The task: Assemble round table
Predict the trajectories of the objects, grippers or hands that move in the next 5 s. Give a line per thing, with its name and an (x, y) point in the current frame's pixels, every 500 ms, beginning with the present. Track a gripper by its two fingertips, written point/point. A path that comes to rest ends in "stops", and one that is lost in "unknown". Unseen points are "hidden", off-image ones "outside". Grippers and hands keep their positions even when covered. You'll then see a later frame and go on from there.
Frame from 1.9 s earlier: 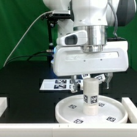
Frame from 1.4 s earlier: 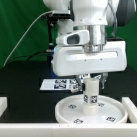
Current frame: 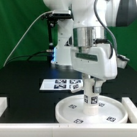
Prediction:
gripper: (88, 88)/(96, 92) (85, 89)/(107, 91) (81, 90)/(105, 89) (86, 90)/(101, 89) (85, 90)/(100, 90) (87, 89)/(97, 91) (88, 88)/(96, 92) (85, 89)/(107, 91) (79, 91)/(103, 89) (83, 90)/(99, 89) (84, 89)/(99, 90)

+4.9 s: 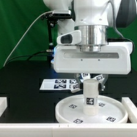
gripper: (84, 89)/(99, 90) (86, 88)/(96, 91) (90, 87)/(94, 91) (90, 87)/(94, 91) (84, 87)/(103, 91) (81, 89)/(105, 89) (81, 90)/(104, 89) (84, 90)/(99, 89) (85, 89)/(99, 91) (86, 89)/(98, 91) (87, 88)/(95, 91)

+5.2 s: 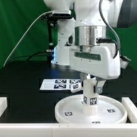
gripper: (87, 88)/(96, 92) (92, 75)/(107, 77) (96, 71)/(111, 73) (98, 70)/(115, 71) (87, 73)/(103, 73) (83, 73)/(98, 73) (81, 72)/(94, 72) (82, 77)/(97, 77) (78, 74)/(92, 75) (74, 75)/(89, 77) (79, 79)/(93, 82)

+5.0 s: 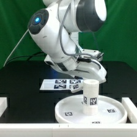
white cross-shaped table base: (88, 83) (88, 83) (88, 83) (86, 78) (84, 69) (85, 63) (91, 60) (92, 61) (89, 64) (89, 70) (92, 72)
gripper: (79, 79)/(93, 82) (79, 81)/(94, 85) (81, 81)/(94, 85) (83, 82)/(92, 84) (76, 63)/(87, 64) (76, 63)/(88, 64) (86, 57)/(101, 57) (85, 57)/(101, 58) (82, 61)/(99, 61) (82, 68)/(99, 69) (85, 69)/(101, 70)

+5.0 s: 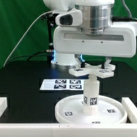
white cross-shaped table base: (92, 72) (91, 72) (89, 71) (90, 72) (91, 74) (90, 79) (91, 78) (92, 79) stops
gripper: (85, 69)/(101, 70) (84, 69)/(100, 70) (82, 68)/(98, 69) (83, 68)/(99, 70) (83, 71)/(100, 73) (83, 76)/(99, 78) (83, 76)/(99, 78) (86, 75)/(98, 80) (89, 75)/(96, 81) (88, 73)/(97, 81) (83, 64)/(102, 68)

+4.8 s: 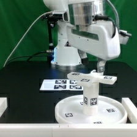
gripper: (86, 64)/(99, 70) (83, 66)/(106, 67) (79, 70)/(102, 68) (79, 73)/(102, 71) (78, 77)/(102, 75) (80, 78)/(100, 77) (82, 77)/(98, 78) (88, 76)/(98, 80) (87, 74)/(100, 79) (86, 66)/(108, 68) (85, 68)/(110, 67)

